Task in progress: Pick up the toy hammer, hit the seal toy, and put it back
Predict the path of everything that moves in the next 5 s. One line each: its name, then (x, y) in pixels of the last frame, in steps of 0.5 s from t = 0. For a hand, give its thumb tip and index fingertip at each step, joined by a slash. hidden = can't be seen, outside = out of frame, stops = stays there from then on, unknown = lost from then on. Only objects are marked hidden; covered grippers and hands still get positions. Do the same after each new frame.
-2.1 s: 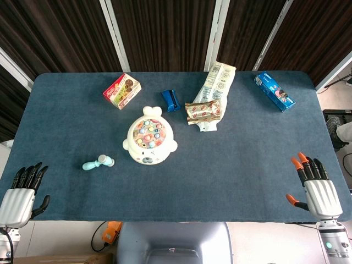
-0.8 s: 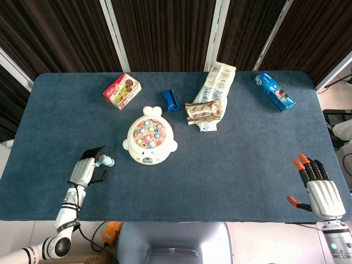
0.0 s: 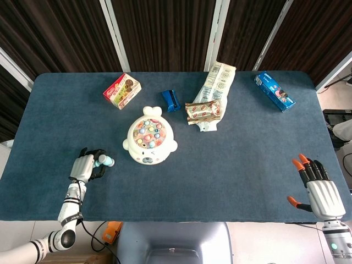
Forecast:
light blue toy hammer: (100, 162) (100, 162) (100, 162) (100, 162) (99, 161) (95, 158) (92, 157) (111, 148) (136, 137) (142, 132) (142, 133)
left robot hand: (103, 166)/(105, 152) (103, 165)/(104, 154) (102, 164)/(102, 155) (102, 164)/(101, 155) (101, 163)/(99, 155) (98, 161)/(96, 152) (94, 160)/(92, 150) (113, 151)/(111, 142) (136, 140)/(137, 131) (143, 135)/(143, 127) (143, 136)/(144, 128)

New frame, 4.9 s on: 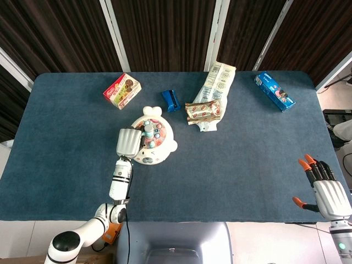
light blue toy hammer: (142, 133) (142, 133) (136, 127) (135, 129) (135, 127) (114, 145) (109, 153) (107, 158) (107, 161) (108, 167) (111, 168)
left robot hand: (144, 136)/(144, 128) (143, 135)/(144, 127) (137, 130)/(137, 122) (136, 133)/(136, 124) (136, 130)/(137, 121) (115, 148)/(116, 139) (109, 156)/(110, 147) (108, 161)/(108, 152) (108, 163)/(109, 152) (109, 170)/(112, 151) (111, 171)/(115, 150)
right robot hand: (293, 198)/(299, 160) (294, 197)/(299, 160) (294, 197)/(300, 160) (294, 197)/(301, 159) (292, 198)/(298, 160) (289, 200)/(293, 162) (288, 201)/(291, 163) stops

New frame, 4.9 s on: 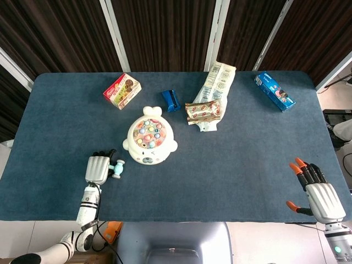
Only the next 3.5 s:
left robot hand: (112, 171)/(115, 150) (110, 173)/(114, 152) (110, 173)/(114, 152) (111, 171)/(115, 149) (110, 174)/(114, 150) (109, 175)/(113, 152) (106, 178)/(110, 151) (104, 179)/(108, 151)

